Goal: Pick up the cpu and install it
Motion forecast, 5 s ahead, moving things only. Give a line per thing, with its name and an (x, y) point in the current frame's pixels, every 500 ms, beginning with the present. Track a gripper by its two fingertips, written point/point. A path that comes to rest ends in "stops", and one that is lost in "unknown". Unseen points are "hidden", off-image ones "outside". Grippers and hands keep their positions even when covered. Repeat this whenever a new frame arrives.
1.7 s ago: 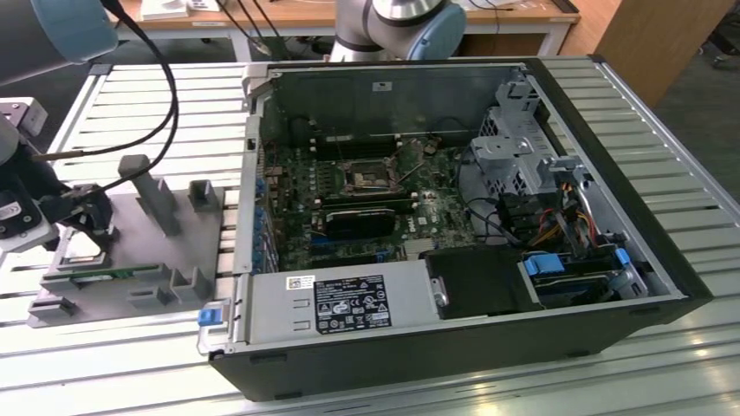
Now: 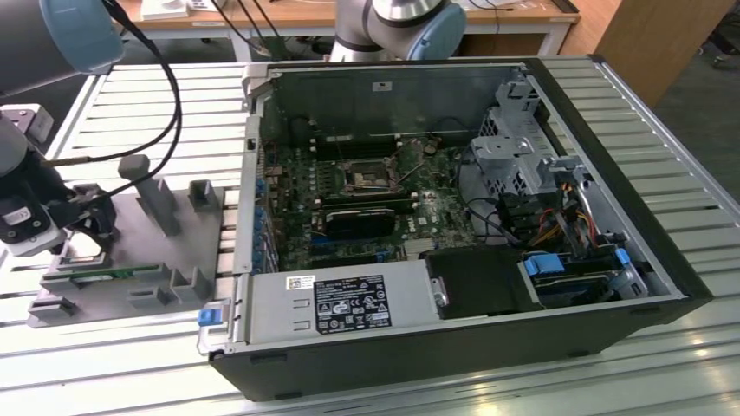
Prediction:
silver square CPU: (83, 247) (83, 247) (83, 247) (83, 247) (81, 245) (77, 242) (73, 237) (71, 235) (70, 234) stops
gripper: (117, 258)/(75, 262) (118, 258)/(77, 263) (119, 259)/(78, 263) (117, 260)/(81, 264) (115, 259)/(82, 263) (111, 255)/(77, 259) (107, 252)/(73, 255) (106, 250)/(72, 254) stops

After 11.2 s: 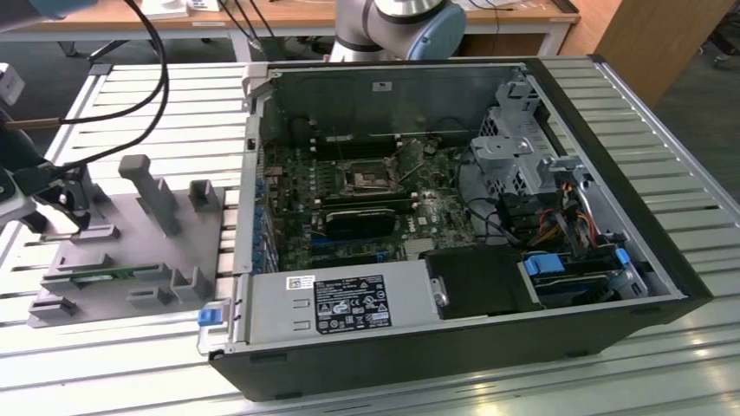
silver square CPU: (59, 222) (58, 221) (58, 221) (58, 220) (58, 219) (57, 219) (55, 217) (52, 214) (49, 211) (47, 209) (44, 206)
gripper: (96, 240)/(60, 243) (95, 239)/(59, 243) (95, 238)/(58, 242) (94, 238)/(58, 242) (94, 238)/(57, 241) (93, 237)/(57, 241) (92, 235)/(55, 239) (89, 233)/(52, 237) (87, 230)/(49, 234) (84, 228)/(46, 232) (82, 226)/(43, 229)

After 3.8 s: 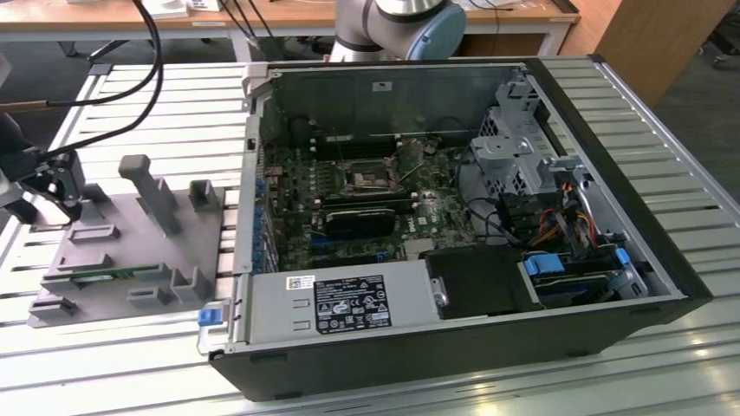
silver square CPU: (50, 213) (48, 210) (45, 207) (41, 204) (38, 201) (35, 198) (32, 195) (30, 193) (29, 191) stops
gripper: (87, 231)/(50, 235) (85, 229)/(48, 233) (83, 227)/(45, 230) (80, 223)/(41, 227) (76, 220)/(37, 223) (74, 217)/(34, 221) (72, 215)/(32, 219) (70, 213)/(30, 217) stops

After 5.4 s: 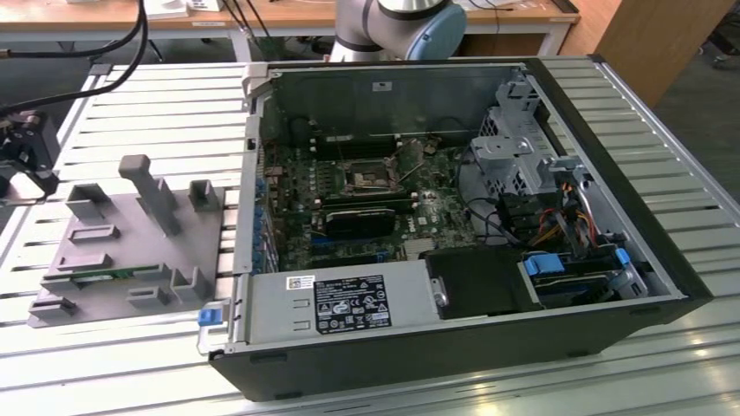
silver square CPU: (24, 187) (23, 186) (22, 185) (20, 183) (17, 180) (14, 177) (12, 174) (9, 170) (6, 166) (3, 162) (0, 158)
gripper: (65, 209)/(24, 212) (64, 207)/(23, 211) (63, 206)/(21, 210) (61, 205)/(20, 208) (59, 203)/(17, 206) (57, 200)/(15, 204) (54, 197)/(11, 201) (50, 194)/(7, 197) (47, 190)/(3, 193) (43, 186)/outside (40, 182)/outside

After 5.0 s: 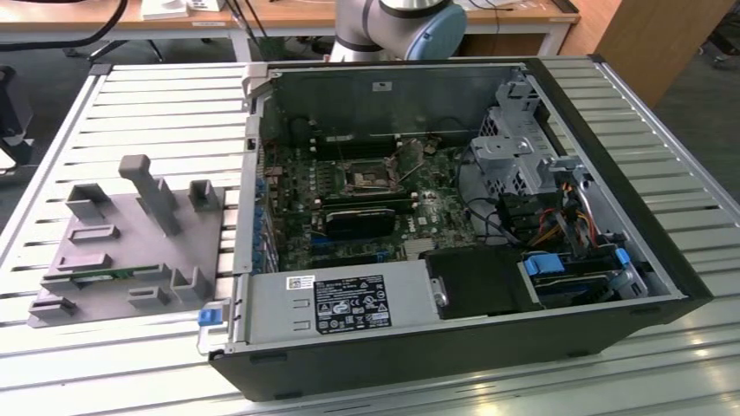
gripper: (40, 182)/outside (37, 179)/outside (33, 176)/outside (30, 172)/outside (25, 167)/outside (20, 162)/outside (15, 156)/outside (9, 150)/outside (2, 144)/outside outside outside

